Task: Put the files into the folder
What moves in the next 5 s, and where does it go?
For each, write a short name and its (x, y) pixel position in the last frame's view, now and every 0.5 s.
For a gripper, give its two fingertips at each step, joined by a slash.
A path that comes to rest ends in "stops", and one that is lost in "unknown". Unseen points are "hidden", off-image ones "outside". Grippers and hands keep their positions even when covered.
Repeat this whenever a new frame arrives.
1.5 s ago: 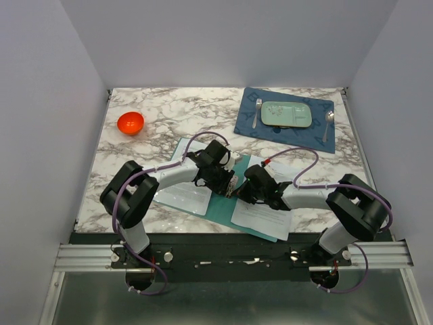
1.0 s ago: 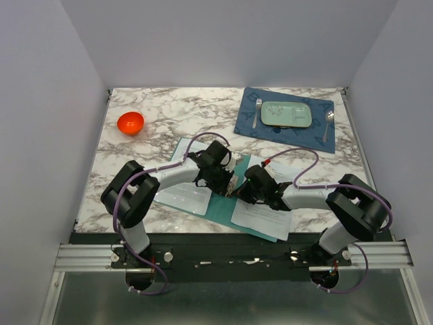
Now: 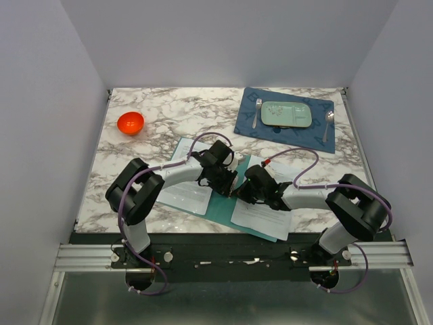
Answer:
robot's left gripper: (224, 193)/(228, 196) (220, 189)/(224, 192) (203, 157)/(214, 165) (174, 170)/(184, 179) (173, 172)/(181, 180) (171, 178)/(178, 185) (165, 188)/(171, 196) (164, 191)/(170, 199) (164, 178)/(172, 189) (184, 170)/(193, 181) (188, 172)/(197, 183)
robot's right gripper: (234, 194)/(234, 194) (233, 194)/(233, 194) (235, 194)/(235, 194) (228, 184)/(228, 184) (225, 193)/(225, 193) (223, 194)/(223, 194) (223, 185)/(223, 185) (229, 169)/(229, 169) (238, 152)/(245, 160) (283, 181)/(297, 194) (285, 204)/(295, 213)

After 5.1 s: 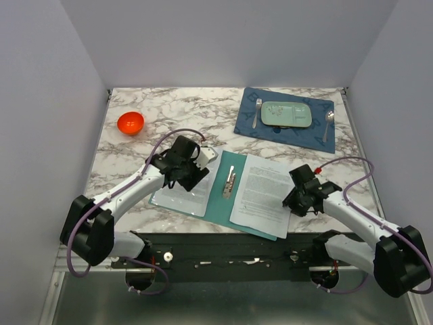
white printed paper sheets: (265, 195) (259, 192) (259, 192) (259, 192) (259, 192) (259, 192) (256, 193) (251, 194) stops
robot's right gripper: (285, 205)/(291, 210) (284, 206)/(284, 206) (281, 204)/(281, 204) (273, 166)/(281, 169) (283, 168)/(297, 174) (279, 176)/(293, 182) (272, 178)/(285, 184) (266, 179)/(279, 184) (265, 181)/(280, 186) (264, 175)/(279, 179) (263, 178)/(279, 183)

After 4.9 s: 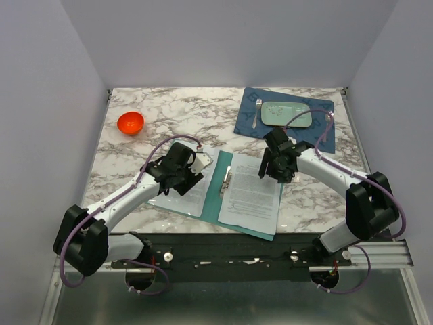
robot's left gripper: (179, 177)/(188, 187) (179, 177)/(188, 188) (179, 177)/(188, 188) (179, 177)/(187, 188) (178, 176)/(186, 187) (175, 174)/(185, 184) (172, 179)/(180, 189) stops
robot's right gripper: (262, 177)/(278, 181) (272, 191)/(288, 196) (263, 203)/(279, 208) (259, 205)/(274, 210) (258, 199)/(275, 204) (242, 179)/(258, 183) (223, 155)/(234, 161) (218, 156)/(228, 164) (217, 159)/(227, 167) (216, 160)/(225, 168) (216, 162)/(224, 171)

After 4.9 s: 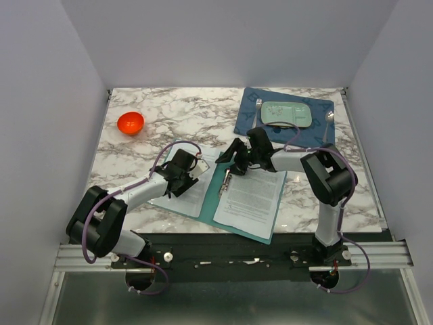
robot's left gripper: (171, 179)/(179, 189) (171, 180)/(179, 189) (171, 181)/(178, 190) (171, 182)/(178, 190) (170, 167)/(181, 179) (184, 145)/(203, 157) (197, 152)/(215, 164) (191, 143)/(211, 152) (193, 151)/(212, 161) (203, 152)/(221, 161) (217, 156)/(234, 166)
robot's right gripper: (216, 162)/(224, 171) (216, 159)/(223, 168) (218, 165)/(223, 172) (216, 169)/(219, 172) (217, 170)/(220, 173) (226, 170)/(226, 170) (238, 170)/(238, 170) (245, 170)/(245, 170) (231, 168)/(231, 168) (226, 173)/(226, 173) (224, 175)/(224, 175)

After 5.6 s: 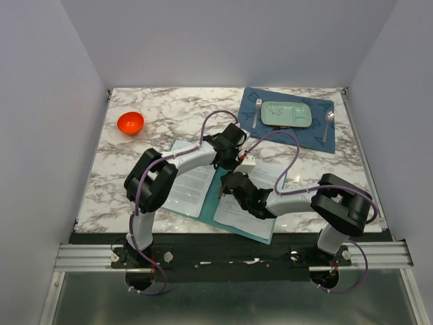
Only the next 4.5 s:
white printed paper sheets: (250, 195) (251, 195) (252, 195) (252, 195) (252, 195) (253, 194) (254, 193) (255, 191) (257, 187) (256, 186)
robot's right gripper: (221, 176)/(221, 176) (219, 176)/(219, 176) (218, 180)/(218, 180) (214, 187)/(214, 187) (214, 190)/(214, 190) (217, 188)/(217, 188) (216, 188)/(216, 188) (217, 188)/(217, 188) (214, 179)/(214, 179) (220, 183)/(220, 183)

